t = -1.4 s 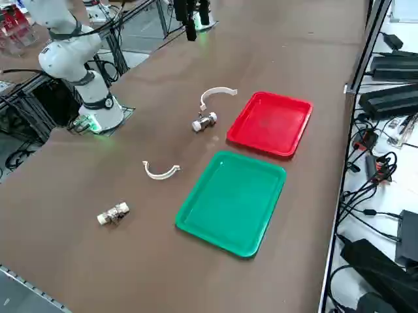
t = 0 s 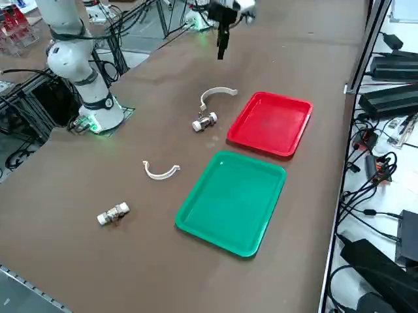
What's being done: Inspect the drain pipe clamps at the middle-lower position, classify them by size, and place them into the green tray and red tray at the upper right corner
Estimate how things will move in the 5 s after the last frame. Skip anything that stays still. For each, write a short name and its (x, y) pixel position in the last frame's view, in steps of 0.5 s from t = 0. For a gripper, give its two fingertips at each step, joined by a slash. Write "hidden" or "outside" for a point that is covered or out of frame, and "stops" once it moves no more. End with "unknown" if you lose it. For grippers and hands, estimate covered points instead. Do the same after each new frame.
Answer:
large white pipe clamp: (218, 98) (218, 98) (218, 98) (219, 98) (223, 95) (238, 84) (253, 99) (269, 121) (270, 124) stops
gripper: (220, 58)/(220, 45) (218, 78)/(215, 68) (217, 90)/(214, 81) (216, 93)/(215, 88) (219, 89)/(219, 88) (237, 72)/(237, 71) (257, 93)/(257, 92) (270, 112)/(270, 111) (271, 119)/(273, 108) (241, 124)/(247, 107) (187, 153)/(195, 136)

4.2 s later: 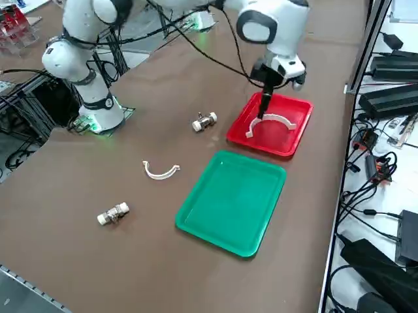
small white pipe clamp: (161, 171) (161, 171) (161, 171) (161, 171) (162, 170) (171, 159) (185, 152) (205, 169) (225, 186) (230, 190) (230, 190)
gripper: (260, 117)/(265, 103) (211, 139)/(219, 122) (169, 164)/(177, 146) (151, 180)/(157, 162) (152, 180)/(154, 174) (156, 175)/(157, 174) (183, 152)/(183, 151) (212, 174)/(212, 173) (229, 201)/(229, 192) (236, 194)/(237, 171) (236, 119)/(243, 97)

